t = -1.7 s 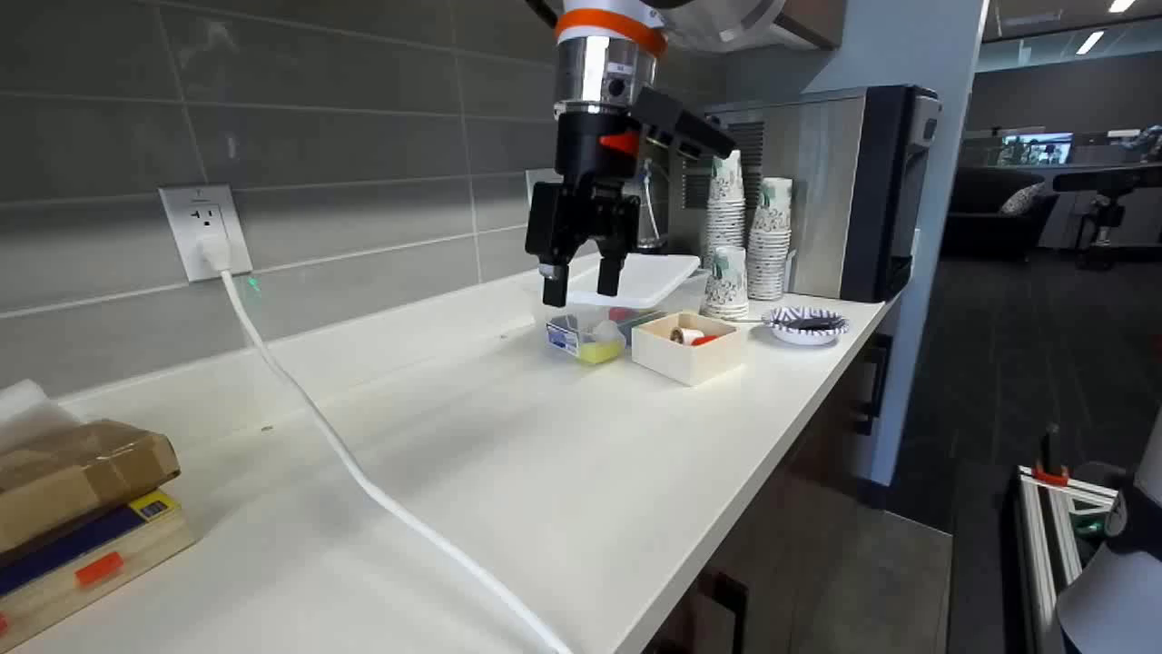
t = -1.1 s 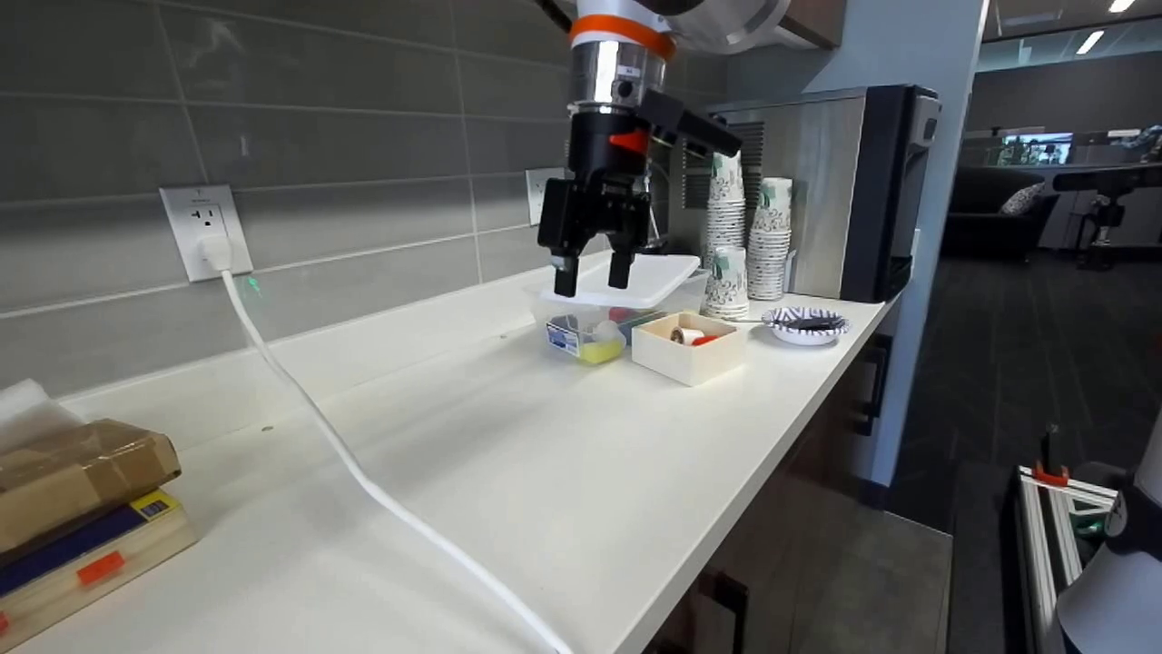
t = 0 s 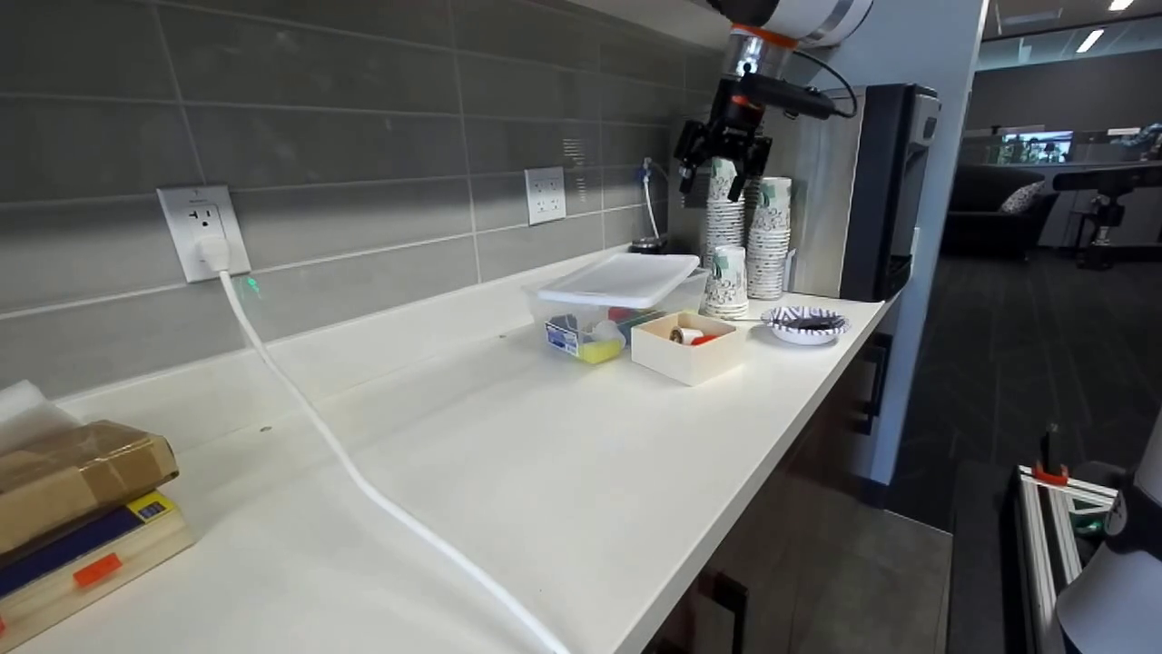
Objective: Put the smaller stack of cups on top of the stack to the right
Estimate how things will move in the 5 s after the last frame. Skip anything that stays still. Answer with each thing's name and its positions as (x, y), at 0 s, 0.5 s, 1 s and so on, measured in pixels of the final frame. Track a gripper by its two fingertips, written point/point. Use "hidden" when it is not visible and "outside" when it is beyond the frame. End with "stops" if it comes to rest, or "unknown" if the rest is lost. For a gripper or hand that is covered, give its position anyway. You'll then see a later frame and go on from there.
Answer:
short stack of patterned paper cups: (726, 285) (726, 285) (726, 285) (726, 285) (726, 285) (726, 285) (726, 285) (726, 285) (726, 285) (728, 276) (731, 261)
gripper: (731, 201)/(687, 195) (744, 217)/(700, 215) (752, 231)/(710, 231) (743, 245)/(702, 246) (741, 252)/(702, 253) (736, 235)/(696, 235) (744, 234)/(703, 234) (751, 246)/(709, 247) (749, 253)/(708, 254) (748, 260)/(708, 261) (744, 263)/(714, 264)

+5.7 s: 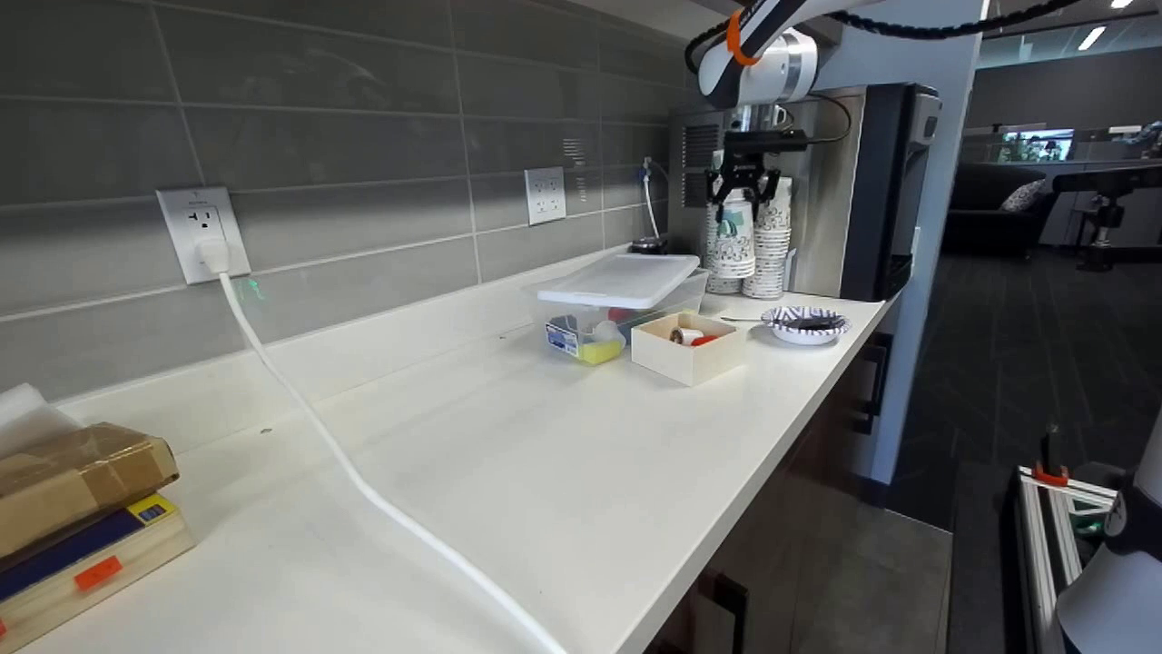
short stack of patterned paper cups: (735, 242) (777, 194) (815, 153) (809, 137) (802, 140) (796, 144) (790, 149) (783, 156) (779, 171) (773, 194) (773, 194)
gripper: (752, 220)/(721, 222) (796, 170)/(761, 170) (852, 129)/(814, 126) (835, 113)/(800, 105) (832, 119)/(799, 111) (824, 124)/(793, 116) (812, 132)/(783, 122) (802, 138)/(774, 129) (806, 147)/(776, 137) (806, 135)/(768, 123) (803, 130)/(765, 117)

